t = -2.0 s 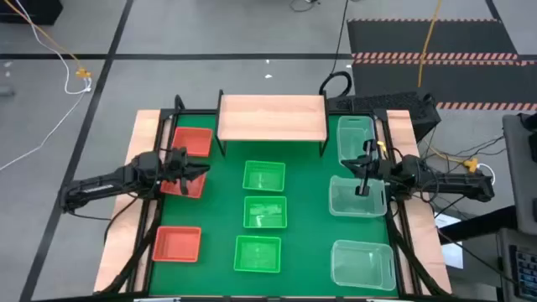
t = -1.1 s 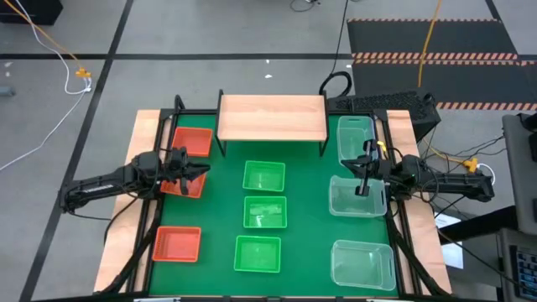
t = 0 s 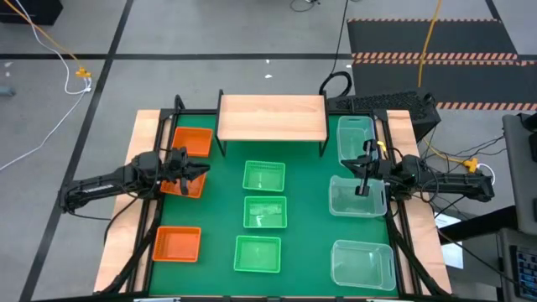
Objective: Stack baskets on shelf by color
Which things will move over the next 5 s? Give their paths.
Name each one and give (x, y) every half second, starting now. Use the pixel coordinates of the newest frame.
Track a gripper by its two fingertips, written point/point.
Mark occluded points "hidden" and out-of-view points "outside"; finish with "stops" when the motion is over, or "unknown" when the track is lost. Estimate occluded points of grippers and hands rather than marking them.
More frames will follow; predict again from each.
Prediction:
red plastic basket: (192, 141) (192, 141) (192, 141) (192, 141) (192, 141) (192, 141) (191, 142) (191, 143) (184, 137) (204, 102) (238, 107)
red plastic basket: (183, 180) (183, 180) (183, 180) (183, 180) (183, 180) (183, 180) (183, 180) (183, 180) (184, 189) stops
robot's left gripper: (211, 167)/(211, 169) (210, 166)/(211, 168) (204, 150)/(204, 152) (201, 141)/(203, 143) (199, 145)/(205, 154) (199, 146)/(203, 154) (201, 149)/(206, 157) (201, 153)/(204, 158) (199, 143)/(200, 143) (214, 108)/(214, 109) (241, 127)/(240, 129)

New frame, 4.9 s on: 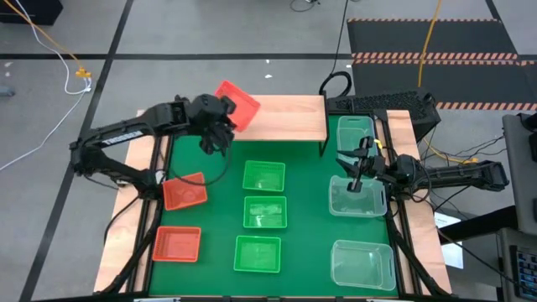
red plastic basket: (236, 106) (246, 113) (241, 112) (245, 117) (245, 116) (246, 115) (243, 112) (239, 110) (236, 110) stops
robot's left gripper: (237, 126)/(236, 127) (244, 133)/(243, 134) (239, 131)/(239, 132) (238, 128)/(237, 131) (236, 118)/(236, 123) (252, 106)/(260, 116) (251, 116)/(258, 127) (244, 125)/(245, 126) (230, 130)/(230, 131) (231, 127)/(231, 133) (213, 134)/(215, 148)
robot's right gripper: (336, 160)/(337, 154) (336, 157)/(338, 151) (336, 157)/(338, 151) (337, 157)/(338, 151) (336, 157)/(338, 151) (338, 155)/(340, 149) (340, 149)/(343, 143) stops

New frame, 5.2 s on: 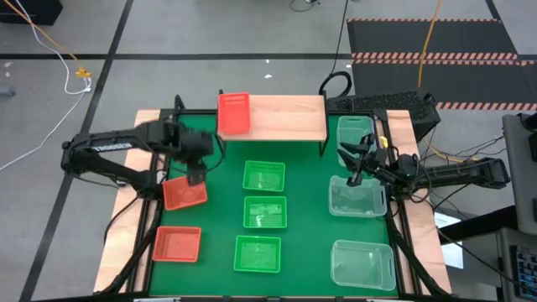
red plastic basket: (185, 191) (185, 191) (185, 191) (203, 187) (218, 184) (218, 184) (217, 183) (216, 183) (216, 181) (221, 140) (232, 85)
robot's left gripper: (202, 158)/(205, 169) (187, 192)/(191, 202) (196, 202)/(199, 209) (231, 185)/(232, 187) (216, 185)/(217, 194) (201, 193)/(199, 200) (201, 194)/(199, 200) (201, 197)/(200, 198) (209, 201)/(209, 202) (211, 147)/(211, 148) (231, 107)/(231, 108)
robot's right gripper: (338, 151)/(340, 145) (336, 157)/(338, 150) (335, 163)/(335, 157) (337, 155)/(338, 152) stops

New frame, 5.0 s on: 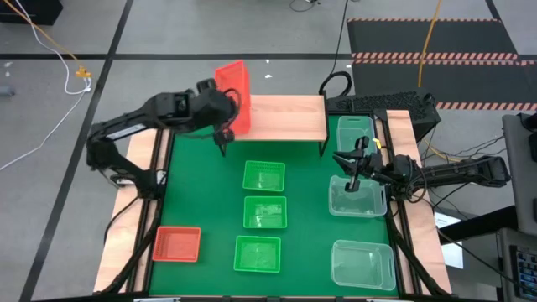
red plastic basket: (232, 85) (234, 97) (233, 106) (233, 112) stops
robot's left gripper: (231, 107)/(231, 108) (234, 116)/(234, 117) (232, 121)/(233, 123) (231, 118)/(232, 123) (221, 109)/(225, 123) (208, 184)/(219, 192) (197, 220)/(211, 223) (196, 241)/(205, 241) (203, 243)/(209, 243) (191, 243)/(199, 244) (197, 238)/(203, 239)
robot's right gripper: (334, 157)/(334, 154) (331, 159)/(332, 156) (332, 158)/(332, 155) (332, 158)/(333, 155) (333, 157)/(334, 154) (329, 160)/(330, 157) (334, 156)/(335, 153) (340, 149)/(342, 146) (347, 140)/(349, 138) stops

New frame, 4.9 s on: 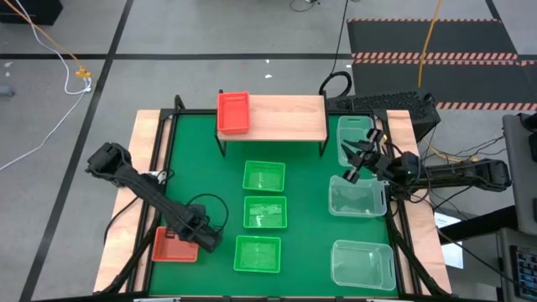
red plastic basket: (176, 243) (185, 238) (197, 203) (212, 153) (226, 104) (233, 94) (234, 102) stops
robot's left gripper: (195, 237)/(203, 238) (209, 241)/(209, 241) (206, 210)/(206, 210) (220, 126)/(220, 127) (240, 105)/(240, 105) (241, 115)/(241, 116) (238, 120)/(238, 121) (237, 116)/(238, 121) (237, 113)/(239, 121) (234, 116)/(236, 122) (233, 115)/(234, 120)

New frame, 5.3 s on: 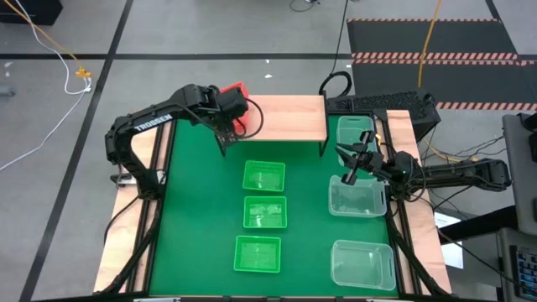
robot's left gripper: (226, 115)/(229, 124) (222, 116)/(227, 127) (222, 121)/(223, 124) (216, 120)/(216, 120) (221, 121)/(221, 122) (219, 118)/(221, 126) (229, 120)/(232, 129) (252, 162)/(254, 171) (256, 185)/(257, 195) (254, 174)/(256, 182) (244, 180)/(242, 189)
robot's right gripper: (337, 145)/(338, 142) (337, 145)/(338, 142) (337, 145)/(339, 142) (337, 145)/(338, 143) (337, 145)/(338, 142) (337, 145)/(338, 142) (336, 146)/(337, 143) (332, 149)/(333, 146) (320, 149)/(321, 147) (299, 154)/(300, 152) (298, 158)/(299, 155)

